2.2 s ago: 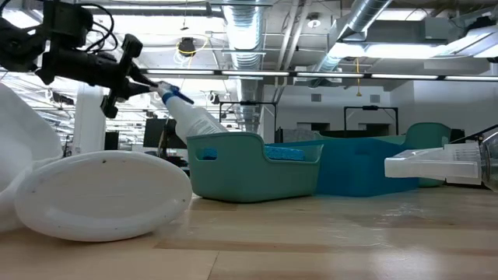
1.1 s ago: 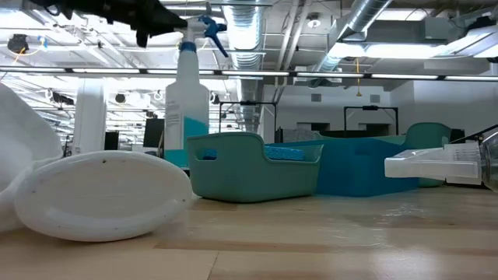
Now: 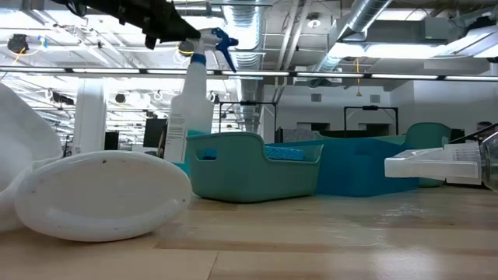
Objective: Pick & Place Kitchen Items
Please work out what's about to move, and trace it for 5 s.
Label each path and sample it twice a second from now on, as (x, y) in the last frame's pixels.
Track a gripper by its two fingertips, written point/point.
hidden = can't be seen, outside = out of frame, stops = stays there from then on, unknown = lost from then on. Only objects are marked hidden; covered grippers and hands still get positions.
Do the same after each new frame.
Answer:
spray bottle with blue trigger: (191, 112) (187, 114) (185, 114) (185, 114) (185, 114) (185, 114) (185, 114) (185, 114) (189, 112) (194, 110) (223, 96)
robot's left gripper: (200, 36)/(200, 35) (194, 43)/(196, 40) (179, 38)/(184, 27) (184, 9)/outside outside (198, 29)/(202, 20) (200, 37)/(206, 27) (210, 50)/(215, 42) (211, 47)/(213, 44) (210, 42)/(212, 39) (224, 21)/(226, 17)

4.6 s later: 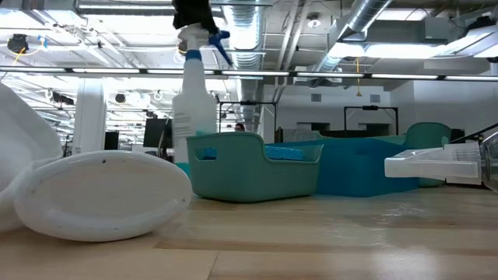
spray bottle with blue trigger: (195, 110) (227, 89) (251, 54) (272, 47) (298, 71) (300, 87) (296, 95) (294, 103) (304, 107) stops
robot's left gripper: (213, 37)/(215, 34) (226, 14)/(228, 10) outside outside outside outside (293, 1)/outside (291, 15)/(295, 9) (291, 14)/(299, 2) (291, 15)/(300, 3) (297, 12)/outside

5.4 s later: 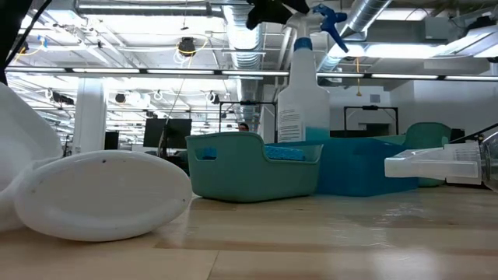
spray bottle with blue trigger: (303, 107) (303, 107) (300, 106) (293, 105) (286, 104) (285, 103) (285, 103) (285, 103) (287, 104) (293, 105) (294, 105)
green plastic basket: (254, 167) (254, 167) (254, 167) (247, 167) (240, 167) (238, 167) (238, 167) (239, 167) (244, 164) (249, 167) (251, 167)
blue sponge: (257, 155) (257, 155) (257, 155) (251, 154) (246, 153) (245, 153) (245, 153) (246, 153) (250, 151) (255, 154) (256, 154)
blue plastic bin: (342, 166) (342, 166) (342, 166) (336, 166) (330, 166) stops
robot's left gripper: (299, 25)/(306, 13) (300, 22)/(301, 20) (296, 19)/(297, 17) (286, 18)/(288, 11) (283, 2)/outside outside (119, 71)/(119, 71) (148, 131)/(148, 131) (182, 134)/(182, 134) (171, 127)/(171, 127) (179, 120)/(179, 120)

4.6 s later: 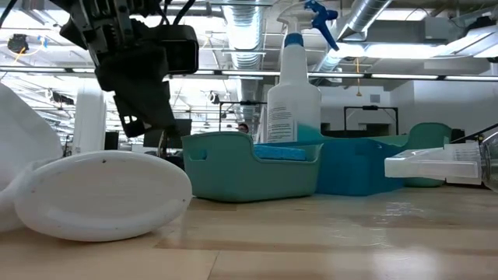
robot's left gripper: (172, 127)/(172, 127) (180, 119)/(180, 119) (176, 118)/(176, 118) (190, 140)/(190, 140) (214, 131)/(214, 131) (211, 128)/(211, 128) (180, 92)/(180, 92) (172, 38)/(172, 37) (168, 14)/(168, 14) (199, 54)/(200, 52) (238, 103)/(243, 94)

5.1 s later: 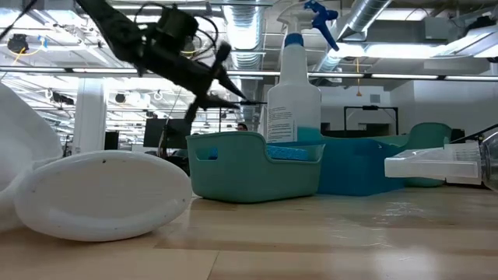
robot's left gripper: (241, 107)/(246, 98) (261, 122)/(267, 114) (258, 157)/(268, 145) (255, 150)/(268, 141) (250, 164)/(263, 156) (256, 163)/(269, 156) (269, 141)/(277, 140) (285, 149)/(286, 149) (278, 155)/(278, 155) (271, 152)/(271, 152) (258, 157)/(259, 156)
robot's right gripper: outside outside outside outside outside outside/(406, 2) outside/(411, 4) outside/(412, 2) outside/(414, 3) stops

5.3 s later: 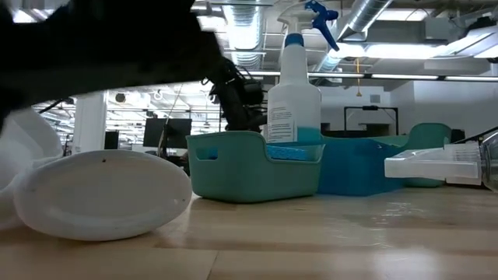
white oval plastic bottle: (103, 195) (123, 194) (130, 194) (132, 196) (154, 194) (161, 194) stops
robot's left gripper: (250, 161)/(256, 159) (251, 173)/(257, 170) (251, 172)/(257, 169) (249, 174)/(254, 171) (254, 173)/(256, 172) (254, 164)/(254, 164) (284, 147)/(284, 147) (252, 101)/(252, 101) (215, 40)/(215, 40) (176, 36)/(176, 36) (176, 37)/(176, 37)
robot's right gripper: outside outside outside outside outside outside outside outside outside (269, 45)/(274, 51) (240, 99)/(246, 104)

